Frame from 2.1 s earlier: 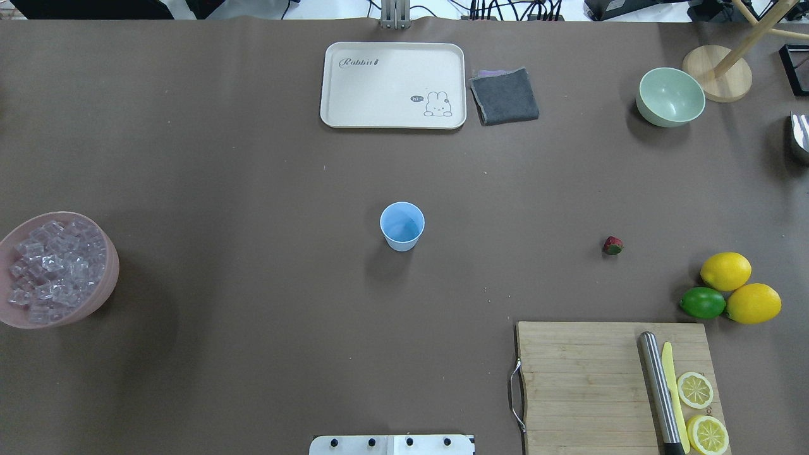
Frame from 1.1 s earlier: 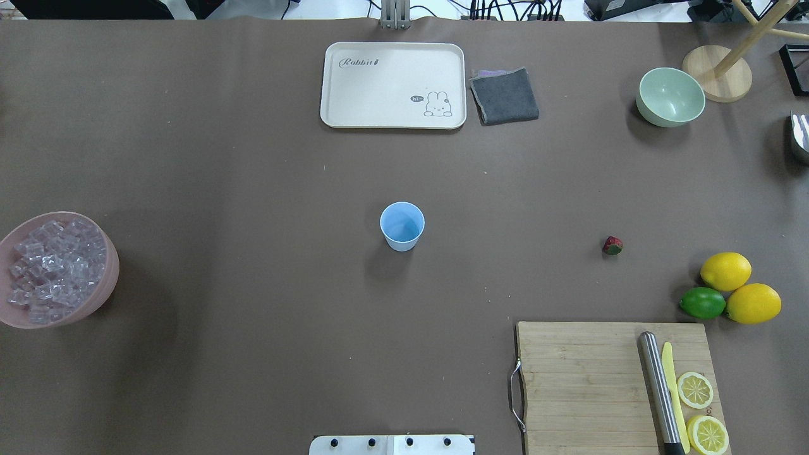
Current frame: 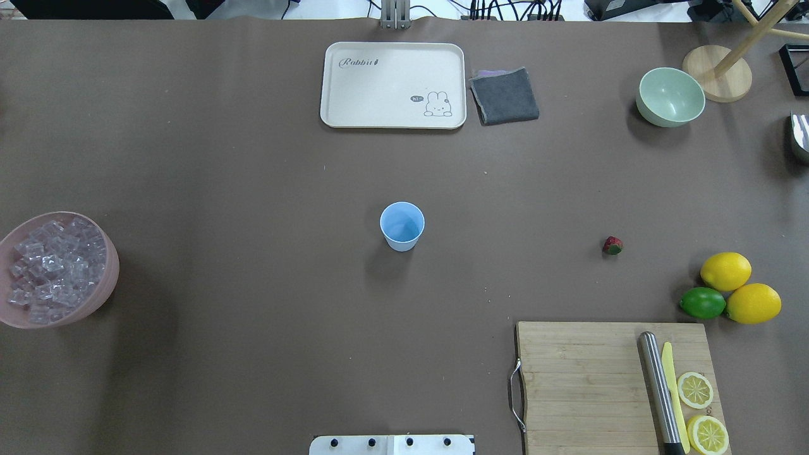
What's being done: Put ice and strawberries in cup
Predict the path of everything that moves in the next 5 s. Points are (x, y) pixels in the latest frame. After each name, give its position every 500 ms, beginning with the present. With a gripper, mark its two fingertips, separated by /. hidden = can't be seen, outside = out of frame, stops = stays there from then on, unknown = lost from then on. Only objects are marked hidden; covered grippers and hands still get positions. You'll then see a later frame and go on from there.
robot's left gripper: outside outside outside outside outside outside outside outside outside/(12, 249) (19, 224)/(43, 255) (35, 236)/(53, 261)

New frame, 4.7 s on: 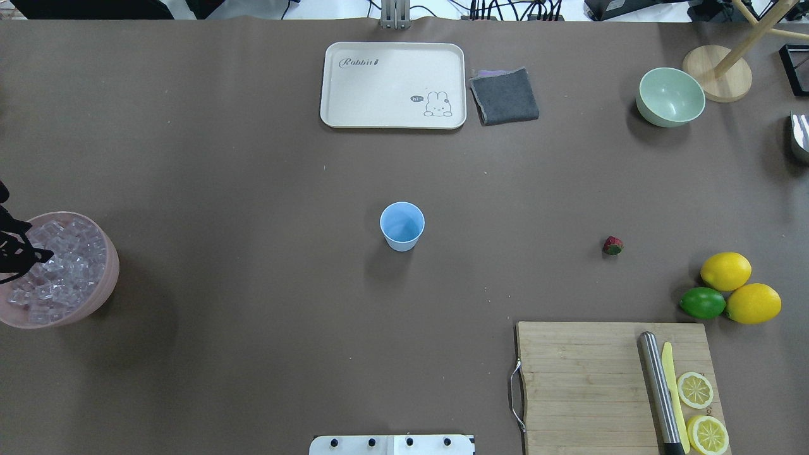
clear ice cube: (54, 268) (54, 268) (54, 268) (54, 270) (55, 271) (56, 268) (61, 253) (87, 214) (194, 210) (306, 209) (361, 205)
robot's left gripper: (26, 229)/(48, 257) (36, 236)/(54, 260) (41, 240)/(58, 264) (43, 244)/(60, 267) (48, 250)/(62, 271) (54, 252)/(60, 261) (45, 238)/(52, 247) (81, 201)/(88, 208) (187, 186)/(196, 192) (300, 195)/(311, 200) (369, 193)/(380, 197)

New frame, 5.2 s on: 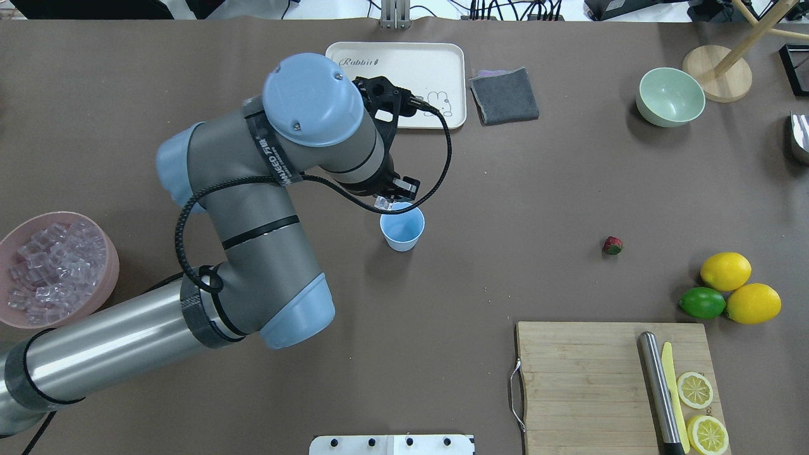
clear ice cube: (383, 203) (395, 208) (398, 226) stops
robot's left gripper: (383, 193)/(395, 196) (395, 195)/(406, 199) (387, 191)/(409, 199) (306, 167)/(350, 186) (187, 146)/(225, 173) (60, 152)/(99, 182) outside/(11, 221) outside/(21, 255) (20, 249)/(36, 276) (17, 262)/(33, 288) (19, 271)/(33, 296)

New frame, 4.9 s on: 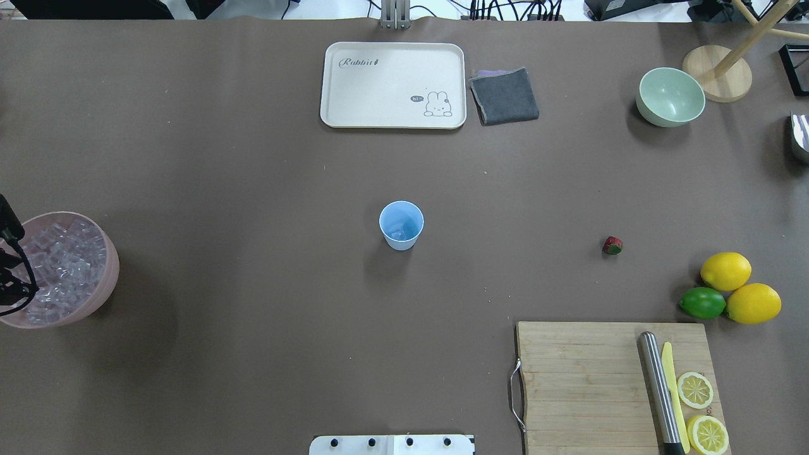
clear ice cube: (20, 300) (25, 304) (23, 305) (22, 303) (25, 293) (28, 283) (135, 240) (258, 212) (352, 214) (396, 213) (401, 218)
robot's left gripper: (18, 270)/(33, 295) (21, 277)/(35, 301) (13, 284)/(26, 307) (15, 289)/(24, 305) (23, 294)/(28, 303) (21, 274)/(26, 283) (85, 215)/(93, 223) (270, 204)/(280, 209) (354, 206)/(365, 210) (396, 201)/(408, 204) (395, 203)/(416, 209)

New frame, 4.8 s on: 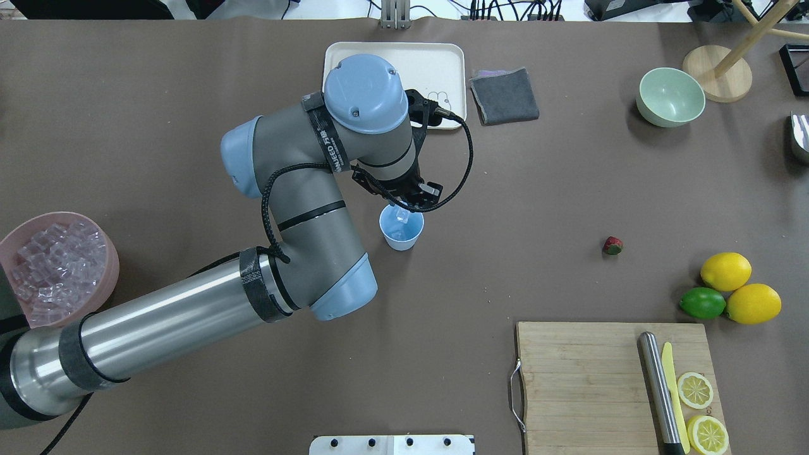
robot's left gripper: (398, 202)/(411, 206) (380, 195)/(426, 210) (307, 175)/(350, 195) (201, 174)/(240, 200) (75, 213)/(117, 235) (18, 227)/(60, 249) outside/(32, 259) outside/(43, 274) (19, 284)/(62, 293) (30, 296)/(70, 309) (23, 303)/(56, 315)

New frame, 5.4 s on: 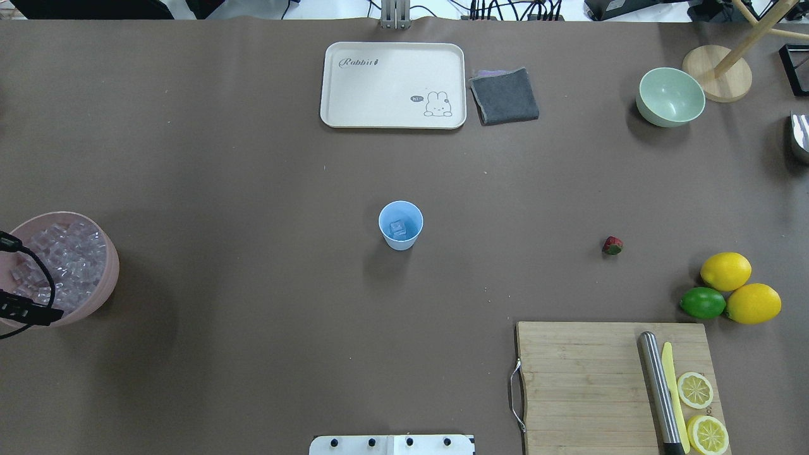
clear ice cube: hidden hidden hidden hidden hidden (56, 280) (56, 279) (63, 265) (75, 245) (140, 206) (197, 172)
robot's left gripper: (25, 304)/(58, 316) (29, 305)/(59, 315) (34, 306)/(57, 314) (38, 309)/(61, 317) (39, 288)/(62, 297) (44, 270)/(67, 279) (43, 269)/(66, 278) (46, 260)/(69, 269) (61, 238)/(85, 246) (111, 203)/(135, 211) (207, 166)/(234, 172)

